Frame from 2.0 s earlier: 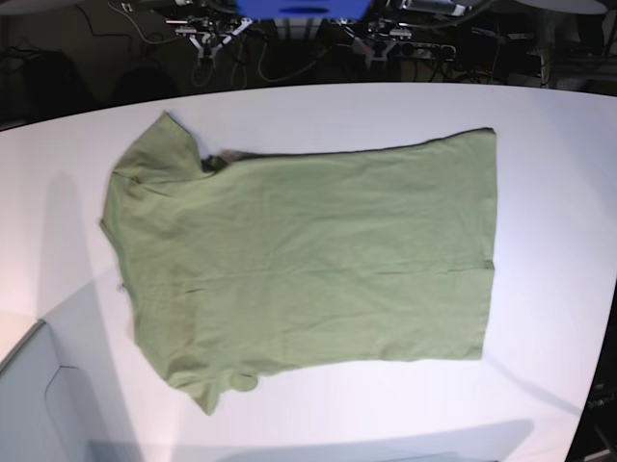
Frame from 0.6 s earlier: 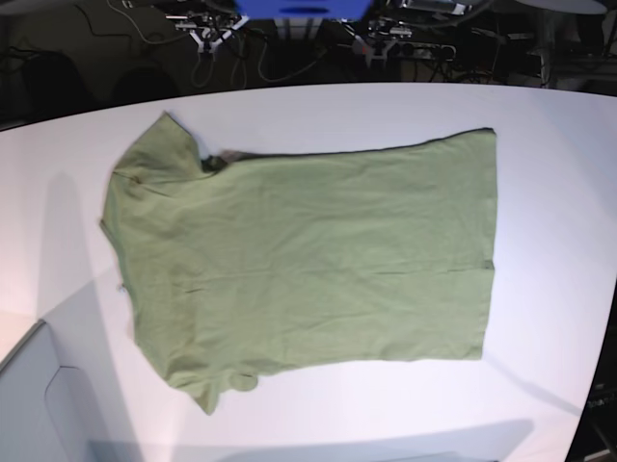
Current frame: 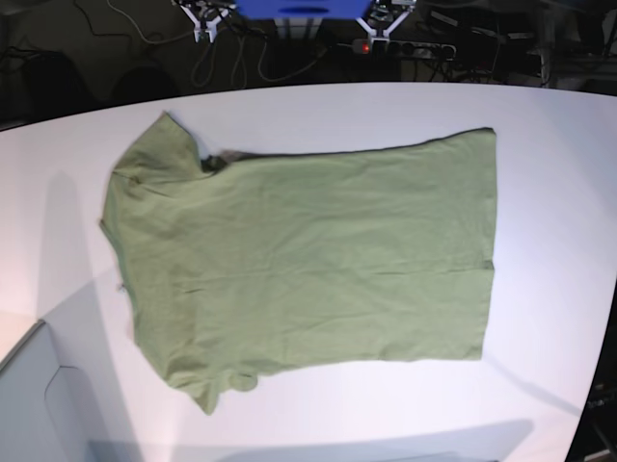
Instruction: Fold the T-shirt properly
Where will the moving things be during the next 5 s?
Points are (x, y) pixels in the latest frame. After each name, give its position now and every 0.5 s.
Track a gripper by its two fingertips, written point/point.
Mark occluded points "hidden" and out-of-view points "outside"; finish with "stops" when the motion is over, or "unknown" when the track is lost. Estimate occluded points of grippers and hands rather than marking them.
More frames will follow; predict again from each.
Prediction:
robot's left gripper: outside outside outside (448, 36)/(448, 36) (494, 73)/(494, 73) (519, 95)/(491, 96) (521, 102)/(496, 105) (522, 126)/(497, 130) (507, 121)/(487, 125) (498, 122)/(497, 122) (498, 121)/(497, 121)
robot's right gripper: outside outside outside (169, 36)/(169, 36) (174, 74)/(173, 74) (169, 106)/(168, 106) (182, 108)/(145, 106) (182, 111)/(144, 109) (182, 112)/(144, 111) (145, 128)/(108, 124) (139, 130)/(101, 125)

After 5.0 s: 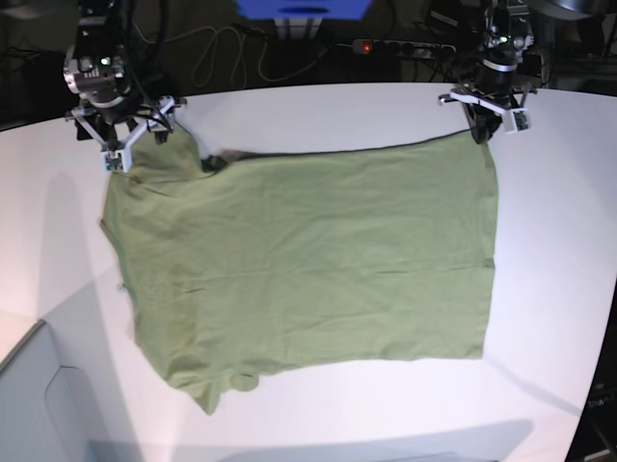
green T-shirt: (297, 259) (297, 259) (298, 253) (299, 242) (299, 227) (303, 238) (308, 251) (310, 257) stops
robot's left gripper: (498, 121)/(497, 121) (498, 121)/(497, 121) (499, 121)/(497, 122) (518, 125)/(516, 125) (513, 97)/(512, 97) (535, 137)/(533, 137) (535, 173)/(534, 174) (522, 188)/(520, 189) (525, 210)/(524, 210) (530, 208)/(520, 212) (547, 182)/(522, 194)
robot's right gripper: (139, 130)/(101, 125) (145, 123)/(109, 118) (132, 124)/(130, 124) (122, 122)/(120, 122) (113, 108)/(112, 108) (111, 150)/(109, 150) (118, 196)/(117, 196) (130, 226)/(128, 226) (129, 225)/(128, 225) (132, 214)/(126, 213) (130, 212)/(100, 210)

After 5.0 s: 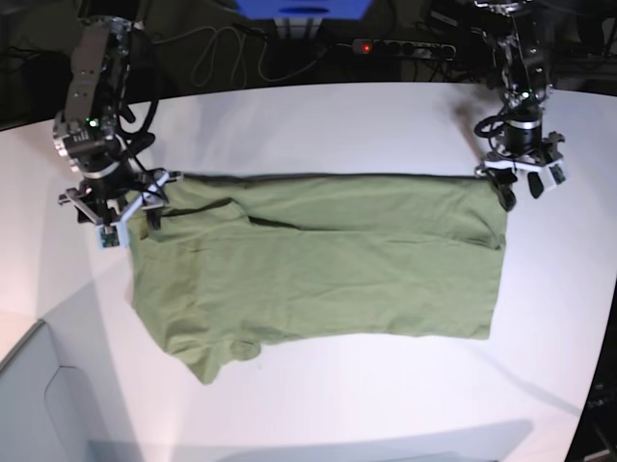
green T-shirt: (310, 260) (310, 260) (310, 260) (308, 253) (306, 236) (306, 220) (306, 205) (307, 198) stops
robot's left gripper: (547, 182)/(522, 194) (529, 171)/(503, 181) (517, 176)/(513, 177) (516, 174)/(515, 175) (539, 196)/(537, 196) (538, 178)/(536, 179) (529, 115)/(527, 115) (533, 103)/(523, 107) (568, 156)/(546, 166) (556, 254)/(536, 265) (519, 268)/(497, 275)
robot's right gripper: (130, 212)/(100, 210) (110, 189)/(80, 185) (109, 172)/(80, 168) (100, 162)/(99, 162) (76, 207)/(74, 207) (82, 175)/(81, 175) (84, 138)/(83, 138) (99, 126)/(68, 126) (108, 200)/(79, 198) (150, 290)/(110, 287) (154, 277)/(115, 275)

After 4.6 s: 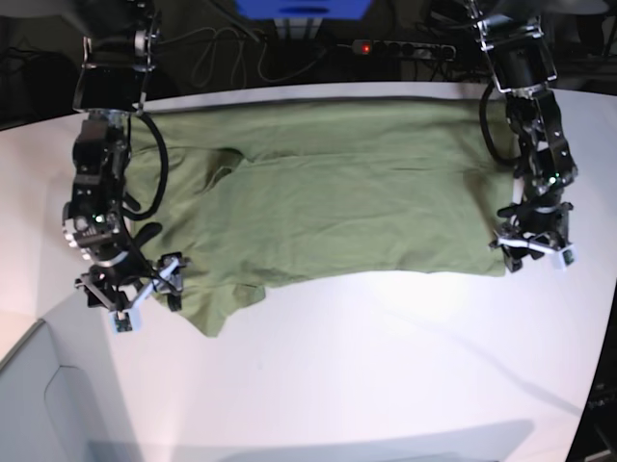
green T-shirt: (307, 195) (307, 195) (307, 195) (307, 195) (307, 195) (307, 195) (307, 195) (307, 186) (307, 176) (308, 171) (308, 168)
robot's left gripper: (542, 256)/(522, 266) (522, 273)/(500, 279) (519, 272)/(510, 275) (514, 272)/(512, 272) (513, 270)/(511, 271) (514, 266)/(513, 267) (506, 259)/(505, 259) (517, 248)/(516, 248) (531, 234)/(530, 235) (534, 219)/(532, 219) (527, 188)/(525, 189)
robot's right gripper: (150, 292)/(111, 289) (153, 281)/(115, 278) (158, 301)/(121, 296) (202, 319)/(167, 319) (203, 308)/(191, 308) (191, 316)/(190, 316) (164, 298)/(163, 298) (151, 276)/(151, 276) (153, 252)/(152, 252) (140, 221)/(139, 221) (148, 207)/(148, 207)

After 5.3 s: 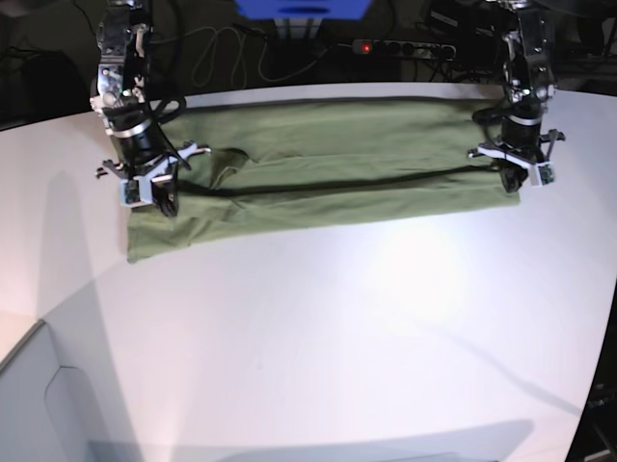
robot's left gripper: (527, 183)/(526, 183) (527, 179)/(525, 179) (555, 187)/(537, 192) (568, 184)/(551, 190) (587, 181)/(570, 188) (587, 181)/(570, 188) (587, 180)/(570, 187) (587, 180)/(570, 187) (573, 170)/(549, 181) (542, 141)/(518, 153) (530, 146)/(517, 152)
robot's right gripper: (151, 199)/(150, 199) (161, 195)/(139, 195) (160, 219)/(122, 219) (148, 192)/(147, 192) (148, 165)/(147, 165) (154, 147)/(125, 150) (204, 222)/(178, 226) (200, 184)/(200, 184) (181, 178)/(180, 178) (177, 170)/(177, 170) (158, 168)/(157, 168)

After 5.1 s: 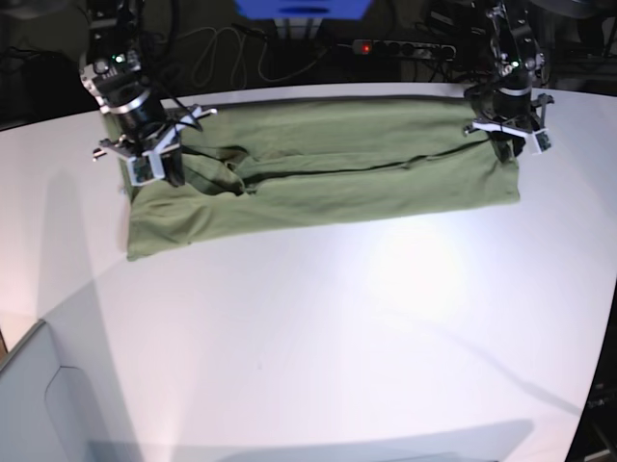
green T-shirt: (308, 167) (308, 167) (290, 169) (267, 171) (255, 171) stops
robot's left gripper: (526, 148)/(518, 151) (524, 150)/(521, 151) (485, 183)/(481, 183) (342, 177)/(338, 176) (301, 188)/(297, 186) (288, 176)/(279, 172) (328, 209)/(296, 198) (398, 181)/(369, 177) (396, 181)/(368, 176) stops
robot's right gripper: (150, 178)/(149, 178) (155, 165)/(154, 165) (155, 166)/(154, 166) (155, 165)/(155, 165) (155, 165)/(155, 165) (155, 165)/(155, 165) (160, 158)/(144, 160) (143, 178)/(101, 173) (144, 158)/(104, 153) (154, 156)/(144, 155) (142, 177)/(140, 177)

